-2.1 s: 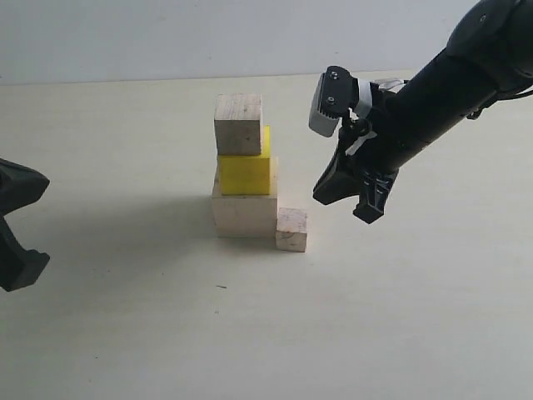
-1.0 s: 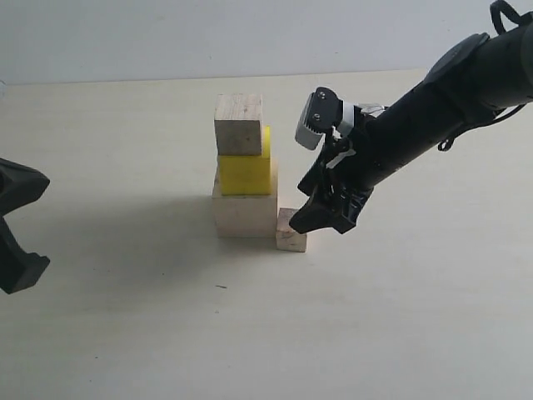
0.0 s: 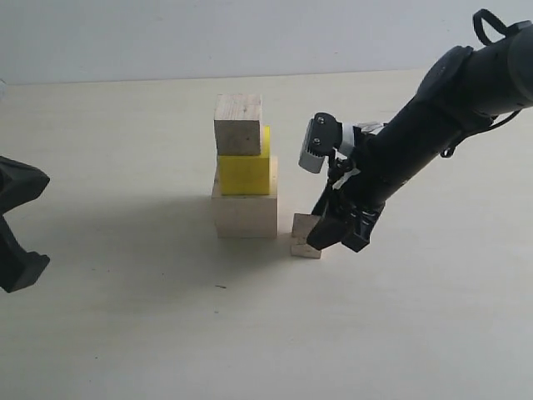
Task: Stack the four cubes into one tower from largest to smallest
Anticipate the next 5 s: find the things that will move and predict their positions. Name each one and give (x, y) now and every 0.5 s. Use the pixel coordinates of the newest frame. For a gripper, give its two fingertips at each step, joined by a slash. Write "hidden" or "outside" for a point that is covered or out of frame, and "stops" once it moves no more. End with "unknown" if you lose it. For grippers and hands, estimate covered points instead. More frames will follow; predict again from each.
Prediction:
small wooden cube: (306, 236) (326, 173) (315, 96) (291, 41) (252, 68) (242, 81) (243, 75) (244, 67) (241, 78) (241, 84) (239, 83)
robot's left gripper: (37, 181)/(37, 182) (37, 181)/(38, 181) (37, 180)/(37, 181) (36, 177)/(36, 178) (24, 168)/(25, 169) (10, 158)/(11, 158) outside stops
robot's right gripper: (312, 248)/(316, 223) (335, 202)/(349, 180) (323, 93)/(352, 78) (280, 24)/(328, 21) (235, 77)/(285, 74) (205, 71)/(257, 74) (226, 67)/(276, 70) (218, 56)/(268, 64) (214, 67)/(263, 75) (217, 78)/(265, 84) (217, 77)/(264, 84)

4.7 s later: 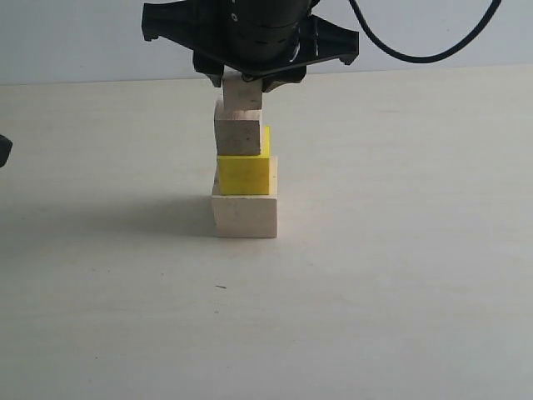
small wooden cube: (242, 85) (236, 82) (237, 92) stops
robot's left gripper: outside/(0, 149) outside/(0, 149) outside/(0, 149) outside/(0, 149) outside/(0, 149) outside/(0, 149) outside/(0, 149) outside outside outside (34, 171)/(35, 172)
robot's right gripper: (218, 78)/(265, 84) (213, 74)/(260, 81) (213, 84)/(260, 89) (213, 85)/(260, 90) (213, 85)/(260, 90) (205, 84)/(267, 91) (201, 80)/(264, 89) (196, 86)/(260, 93) (191, 91)/(256, 98) (232, 59)/(274, 59) (402, 55)/(403, 54)

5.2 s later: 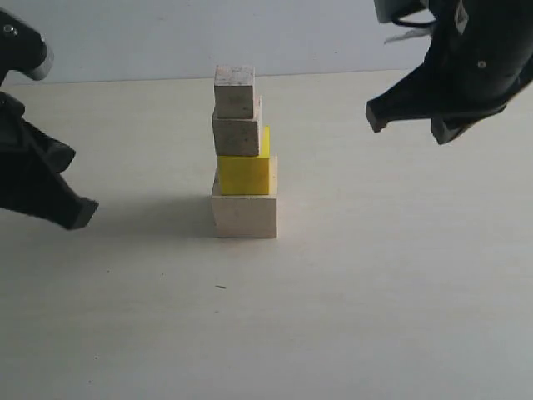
robot's left gripper: (65, 157)/(66, 157) (143, 155)/(143, 156) (190, 160)/(190, 160) (204, 136)/(204, 136) (212, 135)/(212, 135) (215, 134)/(215, 134) (216, 136)/(216, 137) (216, 136)/(216, 136) (213, 129)/(213, 129) (215, 117)/(215, 117) (220, 127)/(220, 128)
robot's right gripper: (438, 133)/(438, 133) (405, 173)/(405, 173) (388, 177)/(389, 177) (385, 178)/(385, 178) (382, 178)/(382, 178) (381, 177)/(381, 177) (380, 177)/(381, 177) (380, 176)/(380, 176) (378, 176)/(379, 176) (374, 177)/(375, 177) (374, 176)/(374, 176)

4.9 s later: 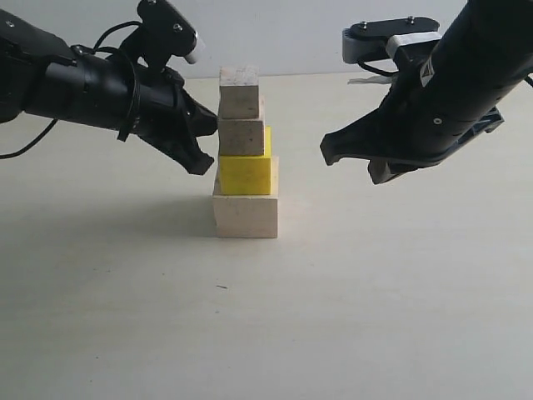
robot's left gripper: (220, 126)/(220, 126) (212, 113)/(212, 114) (158, 82)/(159, 82) (101, 86)/(102, 86) outside stops
robot's right gripper: (374, 176)/(374, 176) (371, 177)/(371, 177) (368, 173)/(368, 173) (327, 221)/(328, 220) (285, 234)/(285, 234) (286, 242)/(286, 242) (288, 227)/(288, 227) (278, 224)/(278, 224) (270, 234)/(271, 234) (270, 224)/(271, 224) (272, 222)/(273, 222)

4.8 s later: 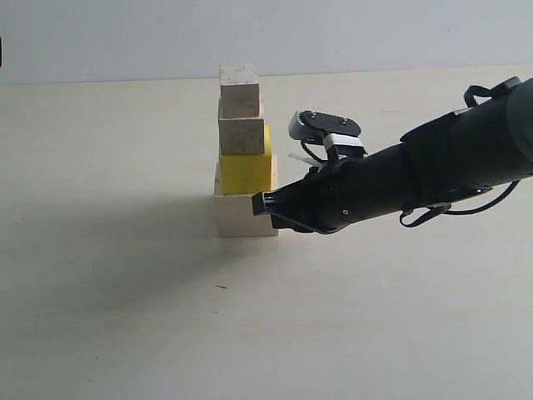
robot's left gripper: outside outside outside (19, 69)/(20, 69) (32, 103)/(32, 103) outside outside stops
robot's right gripper: (272, 221)/(272, 221) (294, 220)/(294, 220) (388, 44)/(388, 44) outside outside stops

